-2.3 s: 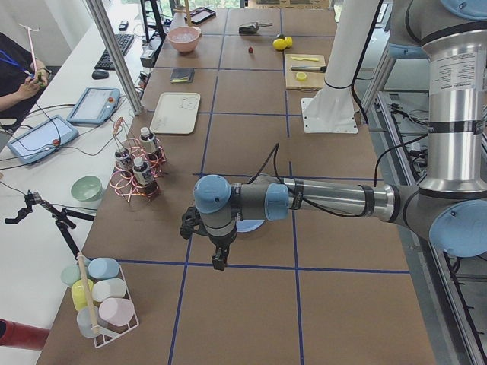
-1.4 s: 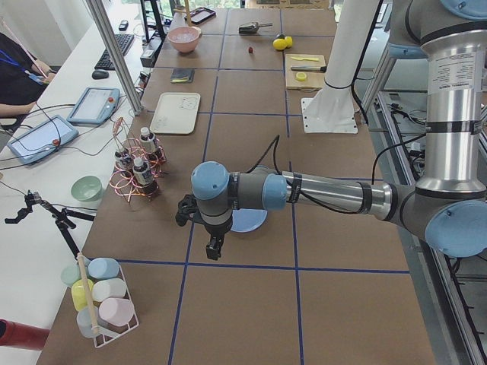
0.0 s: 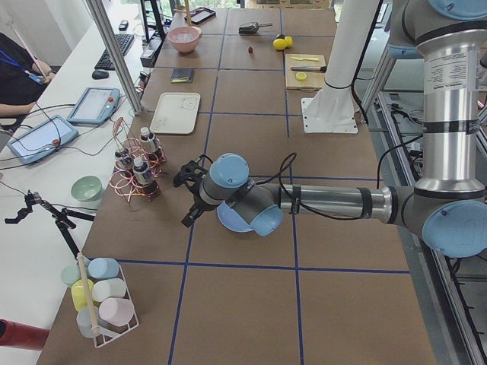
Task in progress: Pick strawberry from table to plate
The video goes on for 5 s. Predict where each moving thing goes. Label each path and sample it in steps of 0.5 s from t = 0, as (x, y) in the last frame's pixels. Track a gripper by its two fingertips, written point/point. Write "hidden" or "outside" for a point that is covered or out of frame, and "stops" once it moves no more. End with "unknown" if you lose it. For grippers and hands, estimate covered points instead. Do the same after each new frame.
blue plate: (242, 214) (242, 212) (241, 209) (242, 206) (247, 196) (243, 175) (236, 142) (238, 114) (241, 110) stops
robot's left gripper: (188, 220)/(205, 201) (217, 236)/(227, 215) (231, 241)/(235, 226) (237, 241)/(240, 227) (240, 232)/(241, 228) (242, 201)/(242, 200) (225, 156)/(226, 156) (235, 124)/(235, 124) (240, 123)/(240, 122) (242, 124)/(242, 123) (242, 128)/(243, 120)

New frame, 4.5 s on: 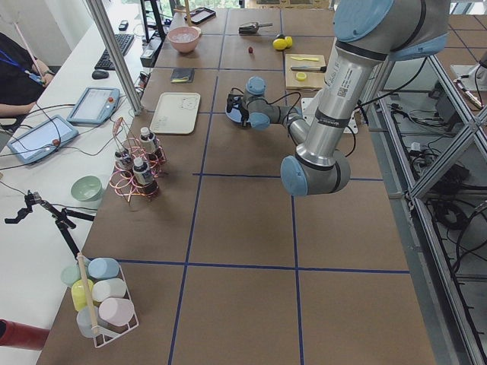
robot's left gripper: (242, 124)/(242, 123) (242, 128)/(243, 120) (228, 130)/(233, 116) (194, 162)/(206, 147) (183, 221)/(195, 200) (207, 267)/(217, 240) (213, 266)/(222, 239) stops
robot's right gripper: (241, 9)/(239, 3) (241, 9)/(239, 3) (239, 7)/(236, 2) (235, 10)/(231, 4) (235, 14)/(231, 9) (238, 27)/(235, 21) (247, 43)/(244, 36) (247, 53)/(244, 46) (249, 55)/(246, 48) (252, 57)/(248, 50) (251, 57)/(249, 52)

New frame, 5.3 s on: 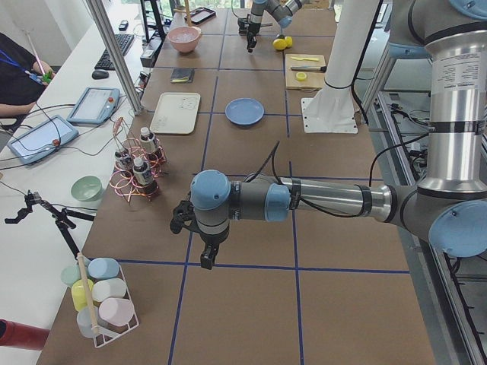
red strawberry: (250, 50) (250, 55) (249, 78) (249, 95) (248, 110) stops
robot's left gripper: (211, 263)/(221, 236) (210, 262)/(220, 235) (210, 261)/(220, 234) (210, 261)/(220, 234) (211, 262)/(221, 234) (211, 262)/(221, 235) (211, 262)/(221, 235) (211, 262)/(221, 235) (211, 262)/(221, 235) (214, 267)/(223, 240) (218, 273)/(226, 245)
robot's right gripper: (250, 56)/(249, 53) (249, 59)/(247, 57) (248, 81)/(247, 78) (247, 108)/(247, 104) (248, 115)/(248, 111) (246, 115)/(247, 111) (246, 116)/(246, 112) (246, 117)/(246, 111) (237, 104)/(238, 93) (218, 59)/(217, 51) (223, 23)/(220, 15)

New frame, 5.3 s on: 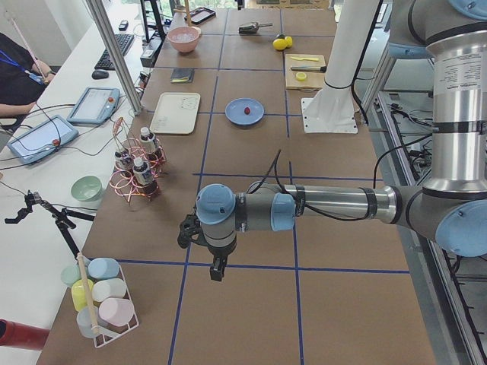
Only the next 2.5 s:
robot's right gripper: (240, 14)/(237, 7) (249, 10)/(247, 3) stops

